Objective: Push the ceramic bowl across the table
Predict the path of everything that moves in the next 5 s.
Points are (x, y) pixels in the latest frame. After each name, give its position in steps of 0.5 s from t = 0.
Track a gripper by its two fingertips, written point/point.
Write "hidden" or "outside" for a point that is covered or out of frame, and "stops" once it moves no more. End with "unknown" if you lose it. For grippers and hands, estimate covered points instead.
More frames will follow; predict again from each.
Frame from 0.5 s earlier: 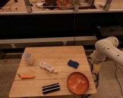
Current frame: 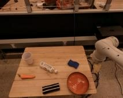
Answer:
robot's right gripper: (95, 70)/(91, 57) (95, 70)/(91, 57) (95, 70)/(91, 57) (94, 73)/(91, 59) (94, 74)/(90, 60) (94, 76)/(90, 62) (94, 78)/(90, 63) (94, 79)/(90, 65) (94, 80)/(90, 66) (94, 82)/(90, 67) (94, 82)/(90, 68)

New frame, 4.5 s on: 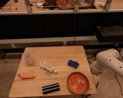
robot's right gripper: (94, 82)/(90, 67) (94, 82)/(90, 68) (94, 83)/(90, 68) (94, 83)/(90, 69) (93, 84)/(90, 69) (93, 85)/(90, 70) (93, 85)/(90, 70) (93, 85)/(90, 71) (92, 86)/(89, 71) (92, 86)/(89, 72) (91, 88)/(86, 73)

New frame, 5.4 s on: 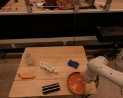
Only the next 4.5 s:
orange ceramic bowl: (78, 83) (78, 83) (77, 82) (77, 82) (77, 81) (76, 81) (76, 81) (75, 80) (75, 80) (75, 79)
robot's right gripper: (84, 89)/(80, 77) (79, 85)/(78, 83) (74, 83)/(73, 82) (71, 80)/(71, 79) (70, 76)/(70, 76) (70, 76)/(70, 75) (71, 76)/(70, 75) (70, 74)/(70, 73) (70, 72)/(69, 72) (70, 72)/(69, 71)

